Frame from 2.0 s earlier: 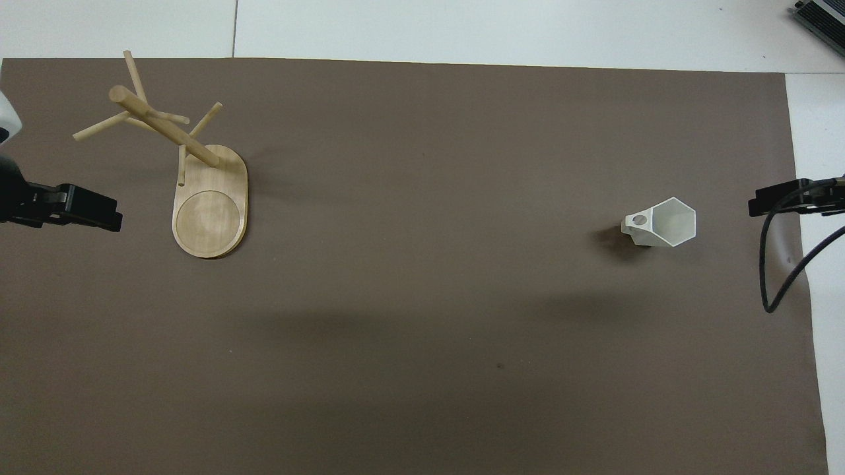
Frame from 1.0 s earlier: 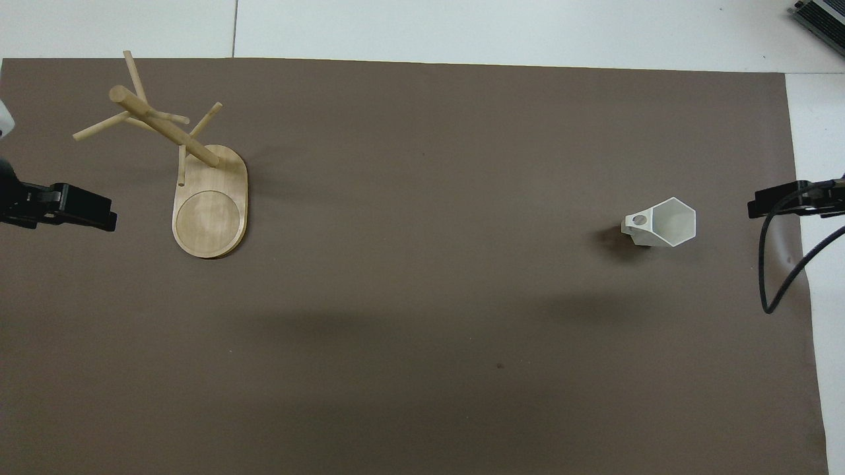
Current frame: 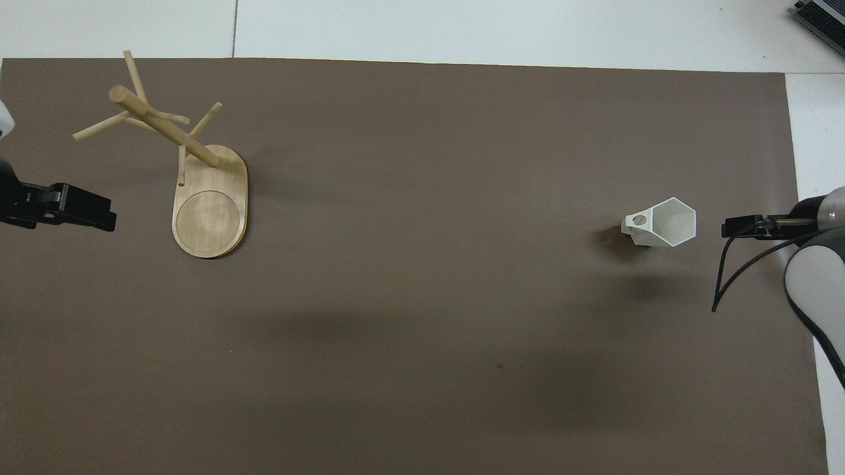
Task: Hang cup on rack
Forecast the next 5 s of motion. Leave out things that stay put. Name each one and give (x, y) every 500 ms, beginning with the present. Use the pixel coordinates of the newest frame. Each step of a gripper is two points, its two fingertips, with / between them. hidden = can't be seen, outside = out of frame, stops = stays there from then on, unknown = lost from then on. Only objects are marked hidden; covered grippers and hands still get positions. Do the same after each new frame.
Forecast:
white faceted cup: (661, 223) (661, 223) (661, 223) (663, 222) (667, 220) (671, 221) (659, 212) (629, 183) (512, 177) (419, 208) (348, 215)
robot's left gripper: (118, 220)/(46, 218) (118, 220)/(46, 218) (117, 220)/(46, 218) (117, 220)/(46, 218) (117, 220)/(46, 218) (117, 220)/(46, 218) (117, 220)/(46, 218) (117, 220)/(46, 218) (121, 215)/(49, 212) (161, 206)/(99, 181) (202, 228)/(164, 176)
robot's right gripper: (784, 234)/(728, 231) (764, 225)/(712, 224) (741, 218)/(690, 215) (730, 218)/(681, 214) (711, 219)/(690, 217) (699, 219)/(696, 219) (706, 210)/(703, 210) (656, 176)/(654, 175) (547, 175)/(545, 174) (457, 205)/(455, 205) (383, 215)/(381, 214)

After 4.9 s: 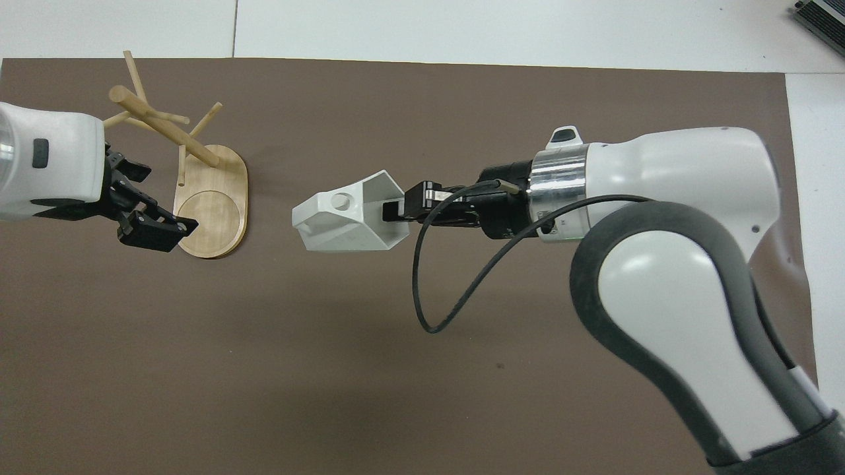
white faceted cup: (353, 215) (329, 214) (324, 209) (317, 214) (317, 214) (317, 214) (317, 215) (319, 217) (319, 216) (316, 215) (291, 213)
robot's left gripper: (196, 223)/(154, 175) (238, 250)/(213, 188) (281, 268)/(266, 200) (294, 262)/(278, 197) (299, 266)/(284, 202) (301, 264)/(286, 200) (303, 253)/(292, 206) (303, 253)/(292, 206) (307, 255)/(293, 211) (284, 256)/(265, 216) (260, 252)/(231, 222)
robot's right gripper: (400, 213)/(398, 212) (367, 215)/(365, 215) (363, 210)/(361, 210) (356, 216)/(354, 215) (356, 216)/(354, 215) (356, 216)/(354, 215) (357, 217)/(355, 217) (357, 217)/(355, 217) (369, 219)/(343, 209) (383, 221)/(340, 203) (438, 188)/(393, 178)

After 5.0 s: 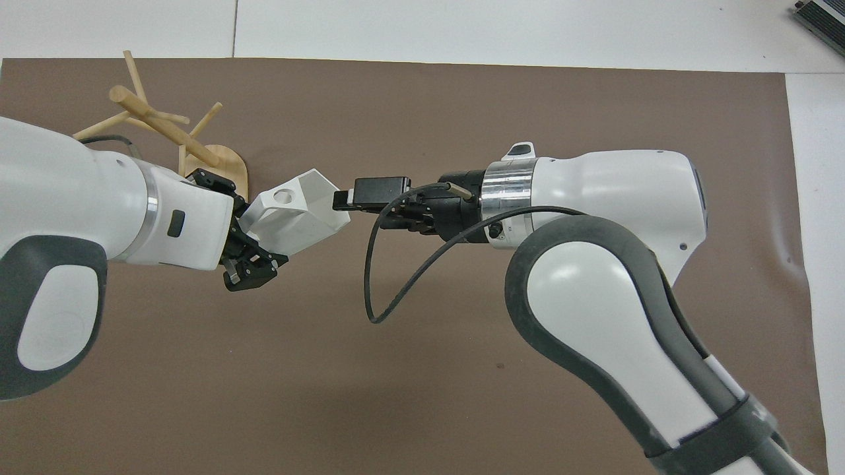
white faceted cup: (294, 215) (238, 186) (241, 176) (224, 154) (213, 138) (201, 131) (189, 132) stops
robot's left gripper: (263, 253)/(234, 223) (250, 223)/(218, 203) (247, 200)/(214, 185) (233, 180)/(198, 170) (237, 171)/(202, 166) (237, 162)/(202, 169) (226, 162)/(193, 172) (222, 162)/(188, 173) (204, 164)/(157, 178) (135, 187)/(77, 187) (93, 204)/(23, 198)
robot's right gripper: (429, 192)/(384, 180) (597, 141)/(545, 145) (735, 140)/(677, 151) (825, 164)/(759, 172) (834, 198)/(766, 198) (810, 201)/(742, 204) (819, 201)/(751, 203) (836, 194)/(766, 195) (843, 197)/(774, 198) stops

